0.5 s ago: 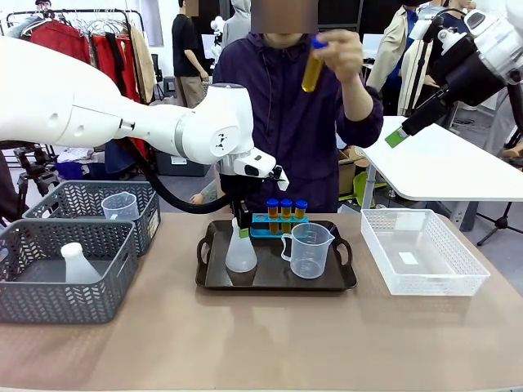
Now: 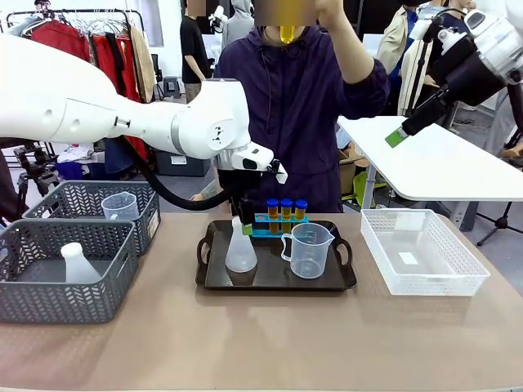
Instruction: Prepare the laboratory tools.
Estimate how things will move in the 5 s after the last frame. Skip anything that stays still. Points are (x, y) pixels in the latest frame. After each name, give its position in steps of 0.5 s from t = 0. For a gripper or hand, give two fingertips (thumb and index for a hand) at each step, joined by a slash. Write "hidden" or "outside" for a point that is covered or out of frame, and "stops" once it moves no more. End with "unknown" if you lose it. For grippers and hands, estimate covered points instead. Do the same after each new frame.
blue-capped test tube of amber liquid: (289, 14) hidden hidden hidden (273, 62) (259, 155) (260, 189) (261, 216) stops
human hand on the right: outside outside outside outside (279, 47)/(270, 46) (260, 148)/(255, 143) (263, 173)/(257, 171) (279, 176)/(270, 169) (338, 212)/(346, 220) (334, 215)/(339, 222) outside
human hand on the left: outside outside outside outside (232, 212)/(227, 220) (233, 212)/(228, 219) (235, 211)/(230, 218) (239, 210)/(234, 217) (244, 211)/(239, 218) (243, 212)/(238, 220) outside
robot's left gripper: (248, 235)/(239, 217) (245, 220)/(233, 205) (244, 217)/(232, 201) (245, 217)/(233, 202) (229, 186)/(215, 172) (200, 166)/(191, 152) (185, 151)/(183, 135) stops

